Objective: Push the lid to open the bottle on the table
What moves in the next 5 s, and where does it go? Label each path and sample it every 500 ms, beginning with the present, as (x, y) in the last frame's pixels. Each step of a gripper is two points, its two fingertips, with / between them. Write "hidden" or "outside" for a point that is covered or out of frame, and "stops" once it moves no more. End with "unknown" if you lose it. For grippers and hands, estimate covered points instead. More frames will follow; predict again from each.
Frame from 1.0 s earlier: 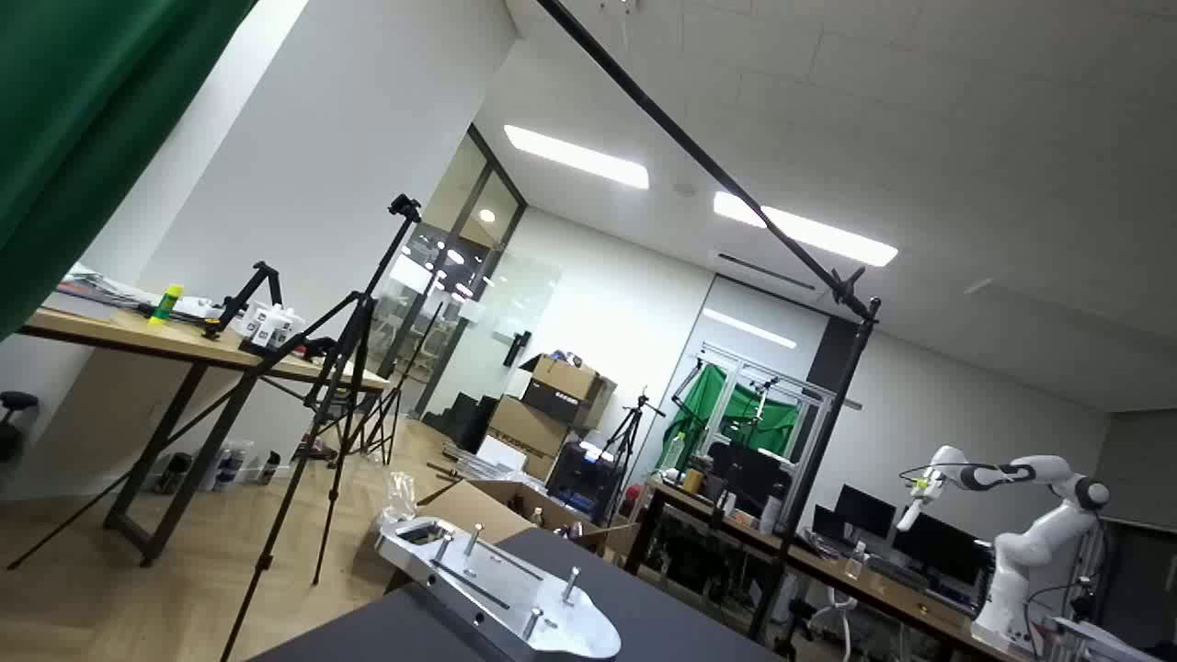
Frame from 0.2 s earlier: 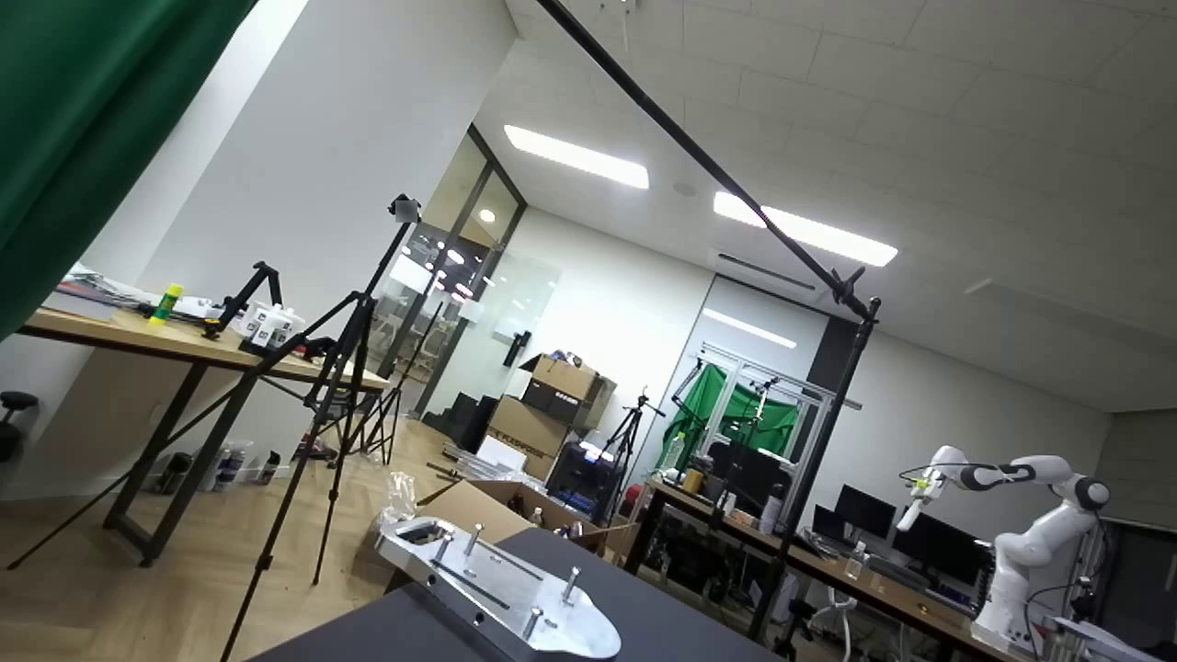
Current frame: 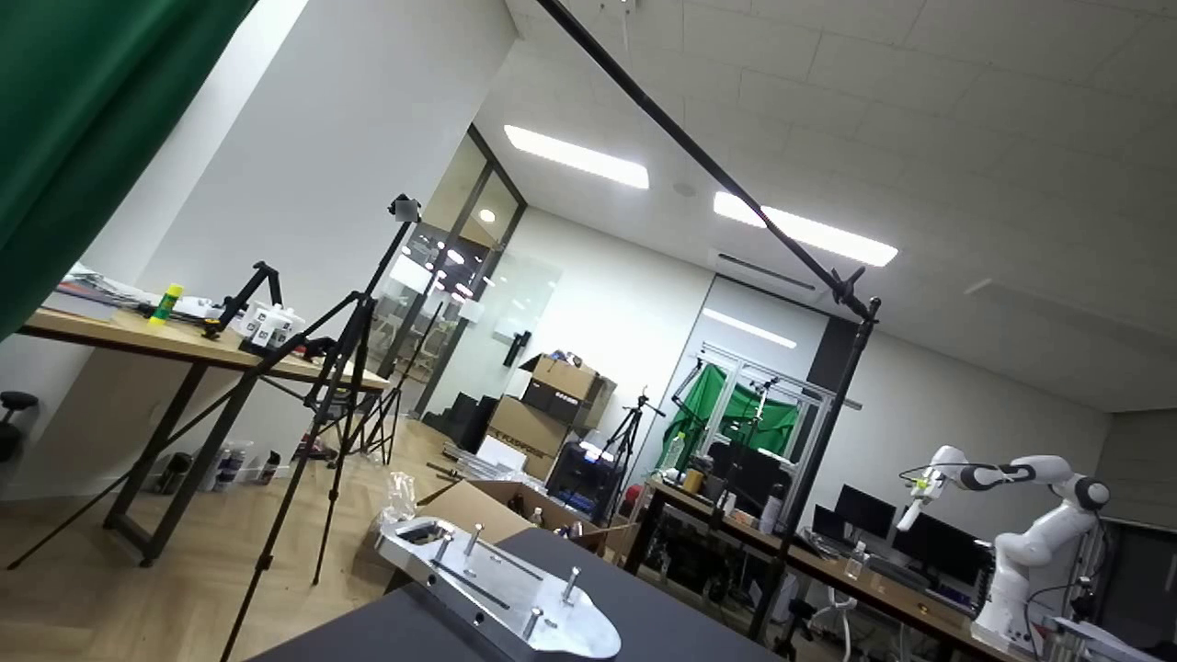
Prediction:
gripper: outside outside outside (1107, 588)/(1107, 588) (1089, 628)/(1088, 627) (1090, 630)/(1089, 629) (1082, 626)/(1081, 626) (1067, 617)/(1066, 617) (1092, 582)/(1091, 581) (1175, 547)/(1137, 535) outside/(1155, 507)

